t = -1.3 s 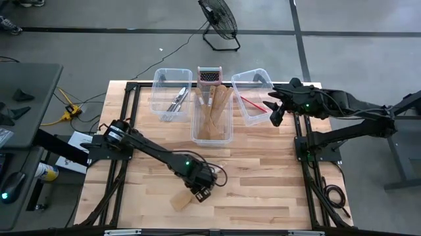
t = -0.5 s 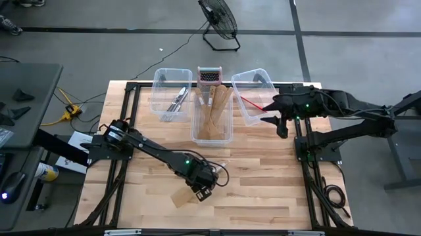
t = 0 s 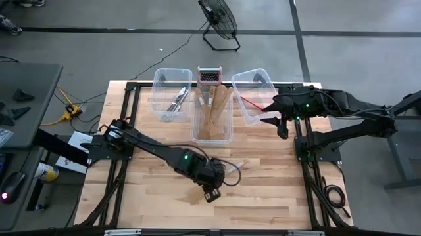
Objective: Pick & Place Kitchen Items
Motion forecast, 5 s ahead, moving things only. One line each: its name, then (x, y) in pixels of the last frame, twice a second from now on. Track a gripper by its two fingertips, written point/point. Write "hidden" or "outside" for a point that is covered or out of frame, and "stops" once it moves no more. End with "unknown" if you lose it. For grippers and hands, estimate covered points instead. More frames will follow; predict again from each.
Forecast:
wooden spatula: (218, 176) (228, 160) (239, 144) (250, 127) (250, 126) (250, 125) (250, 123) (250, 113) (253, 97) (257, 84) (258, 80)
robot's left gripper: (211, 181)/(212, 185) (227, 154)/(229, 158) (238, 133)/(240, 137) (241, 132)/(242, 136) (241, 132)/(243, 136) (241, 132)/(243, 136) (240, 128)/(244, 137) (231, 118)/(236, 127) (206, 103)/(213, 111) (199, 102)/(205, 109) (198, 100)/(203, 107)
robot's right gripper: (261, 120)/(261, 111) (270, 117)/(270, 108) (267, 127)/(265, 114) (253, 131)/(249, 117) (251, 124)/(249, 119) (250, 124)/(250, 120) (250, 119)/(249, 115) (250, 113)/(250, 109) (255, 93)/(256, 90) (257, 74)/(259, 71) (263, 69)/(265, 66)

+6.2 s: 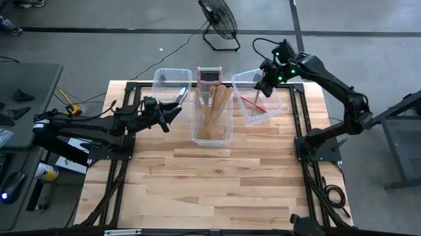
wooden spatula: (257, 100) (256, 100) (247, 94) stops
robot's left gripper: (180, 104)/(183, 109) (179, 103)/(181, 108) (171, 105)/(174, 110) (163, 106)/(166, 111) (168, 110)/(170, 115) (160, 110)/(162, 115) (158, 108)/(159, 113) (153, 108)/(156, 113) (161, 113)/(163, 118) stops
robot's right gripper: (255, 87)/(256, 85) (254, 86)/(256, 85) (252, 87)/(259, 83) (261, 93)/(267, 88) (255, 102)/(256, 97) (269, 113)/(266, 106) (270, 121)/(268, 113) (272, 131)/(269, 123) (270, 129)/(268, 121) (265, 131)/(265, 123) (265, 131)/(266, 122)

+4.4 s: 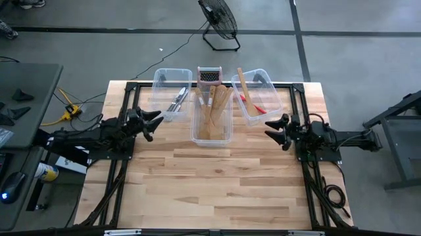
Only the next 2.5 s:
robot's left gripper: (162, 114)/(165, 119) (162, 113)/(165, 118) (161, 112)/(165, 119) (165, 121)/(167, 129) (167, 125)/(167, 132) (167, 125)/(167, 132)
robot's right gripper: (266, 131)/(265, 123) (265, 130)/(266, 122) (265, 140)/(264, 129) stops

